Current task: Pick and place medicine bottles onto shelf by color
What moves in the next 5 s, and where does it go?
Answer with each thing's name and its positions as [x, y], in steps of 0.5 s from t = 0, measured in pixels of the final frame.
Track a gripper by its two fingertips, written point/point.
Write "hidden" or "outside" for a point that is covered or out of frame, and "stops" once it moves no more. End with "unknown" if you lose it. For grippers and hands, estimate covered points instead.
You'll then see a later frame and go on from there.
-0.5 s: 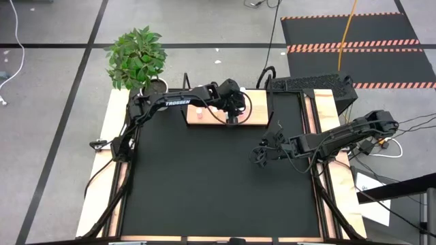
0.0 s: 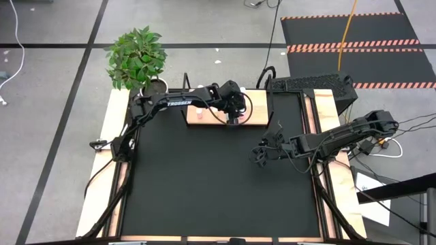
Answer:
left gripper: [229, 119]/[229, 112] [229, 119]/[229, 112] [229, 120]/[229, 111] [232, 114]/[232, 105] [234, 89]/[231, 76] [216, 113]/[213, 110] [187, 118]/[187, 117] [172, 126]/[172, 125] [171, 134]/[171, 132] [170, 138]/[170, 137] [168, 139]/[168, 137]
right gripper: [255, 162]/[255, 151] [255, 162]/[255, 151] [255, 162]/[255, 151] [255, 161]/[254, 150] [242, 138]/[245, 129] [250, 128]/[250, 127] [272, 121]/[272, 120] [277, 129]/[277, 128] [274, 137]/[274, 136] [273, 142]/[273, 141] [274, 143]/[274, 142]

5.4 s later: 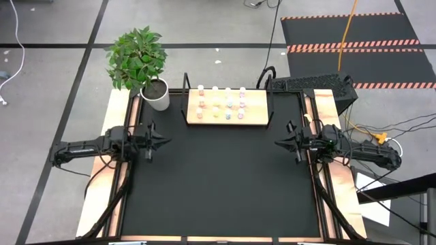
left gripper: [172, 140]/[172, 139] [172, 140]/[172, 139] [167, 122]/[166, 121] stops

